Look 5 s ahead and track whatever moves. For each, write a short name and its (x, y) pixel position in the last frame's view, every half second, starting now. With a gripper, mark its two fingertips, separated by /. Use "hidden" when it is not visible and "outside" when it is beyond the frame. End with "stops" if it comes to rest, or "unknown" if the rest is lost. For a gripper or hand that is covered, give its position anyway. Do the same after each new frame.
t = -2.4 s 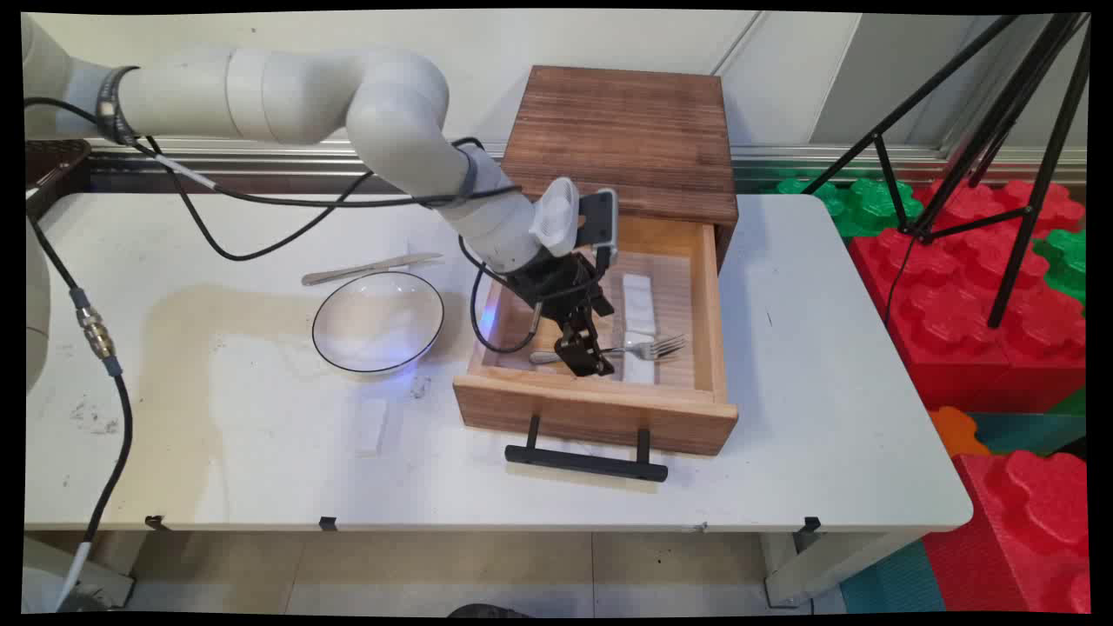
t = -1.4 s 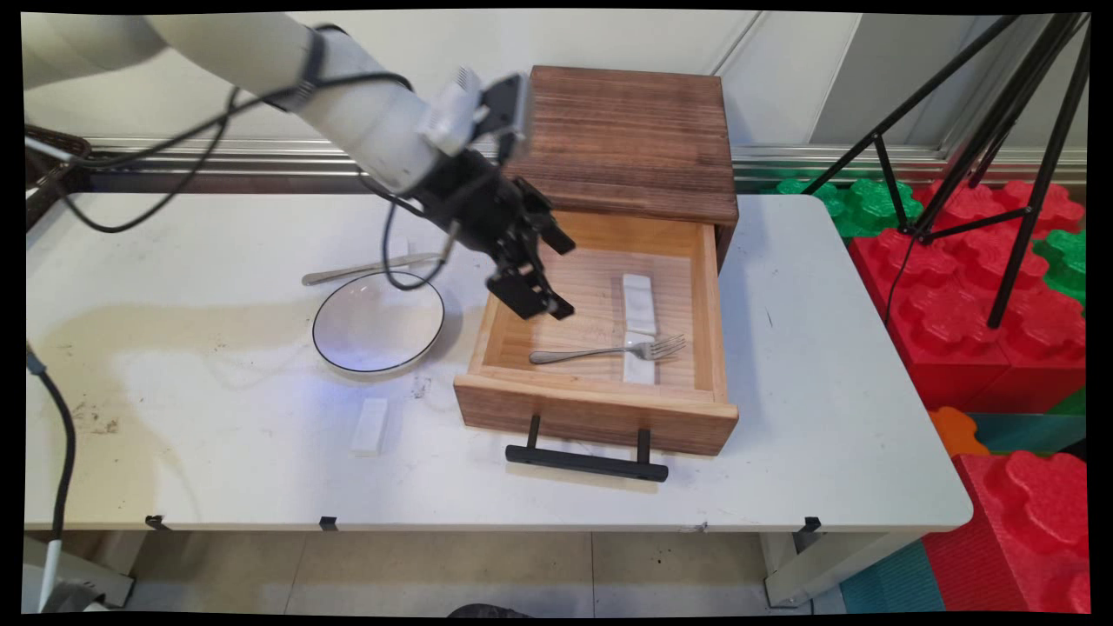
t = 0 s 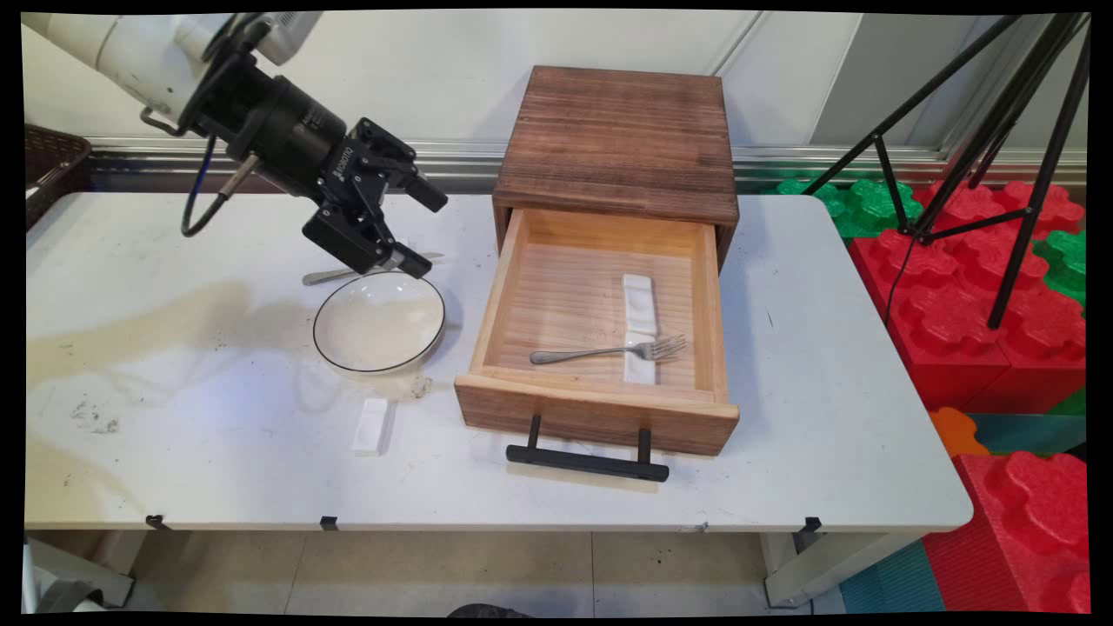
silver table knife: (372, 268) (372, 268) (372, 268) (372, 268) (372, 268) (372, 268) (372, 268) (372, 268) (372, 262) (372, 257) (369, 244)
black robot gripper: (424, 270)/(440, 203) (393, 261)/(405, 199) (361, 252)/(370, 195) (352, 258)/(359, 206) (346, 268)/(351, 218) (341, 277)/(345, 230) (344, 278)/(350, 235) (348, 280)/(354, 240) (353, 273)/(358, 245) (358, 265)/(362, 250) (358, 251)/(362, 243)

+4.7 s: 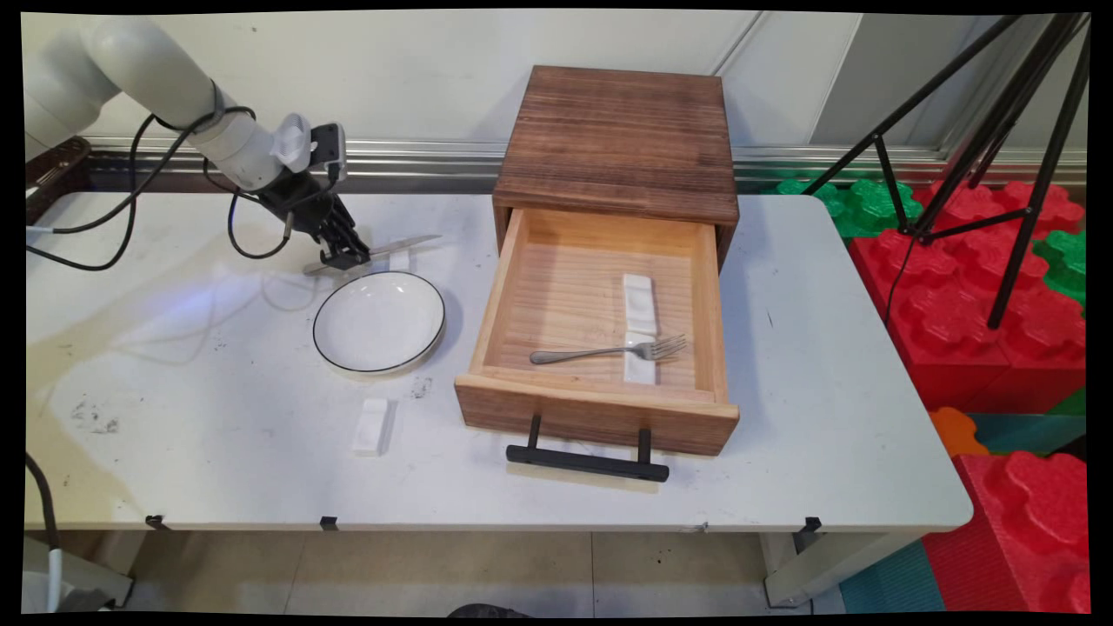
silver table knife: (372, 254) (366, 235) (374, 210) (398, 189) (448, 185) (511, 187) (572, 197) (618, 231) (626, 265) (621, 285) (615, 297)
black robot gripper: (360, 261)/(364, 252) (357, 242)/(361, 235) (363, 218)/(367, 209) (384, 198)/(389, 190) (434, 196)/(438, 187) (494, 200)/(498, 190) (554, 211)/(558, 201) (600, 243)/(603, 233) (611, 275)/(613, 265) (609, 293)/(611, 284) (607, 310)/(608, 281)

